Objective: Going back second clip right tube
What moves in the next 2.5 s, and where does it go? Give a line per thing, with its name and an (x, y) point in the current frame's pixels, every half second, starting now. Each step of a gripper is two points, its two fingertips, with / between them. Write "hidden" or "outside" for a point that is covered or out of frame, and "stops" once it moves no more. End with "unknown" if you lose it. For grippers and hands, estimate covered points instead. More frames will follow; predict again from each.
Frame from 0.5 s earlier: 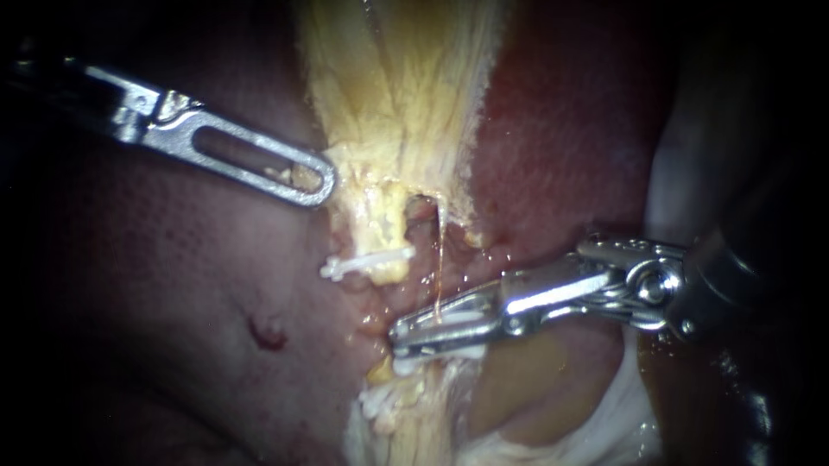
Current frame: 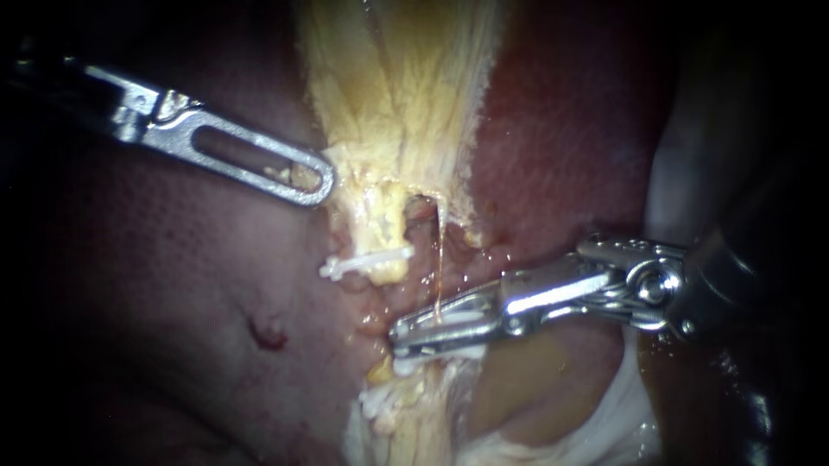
white plastic surgical clip: (440, 330) (446, 326) (443, 313) (442, 306) stops
left gripper: (332, 189)/(326, 183) (332, 189)/(326, 183) (331, 190)/(326, 183) (339, 197)/(334, 190) (354, 208)/(349, 200) (368, 218)/(363, 211)
right gripper: (394, 333)/(391, 349) (405, 322)/(407, 368) (424, 281)/(417, 339) (453, 252)/(443, 318) (487, 236)/(483, 311) (520, 220)/(522, 304)

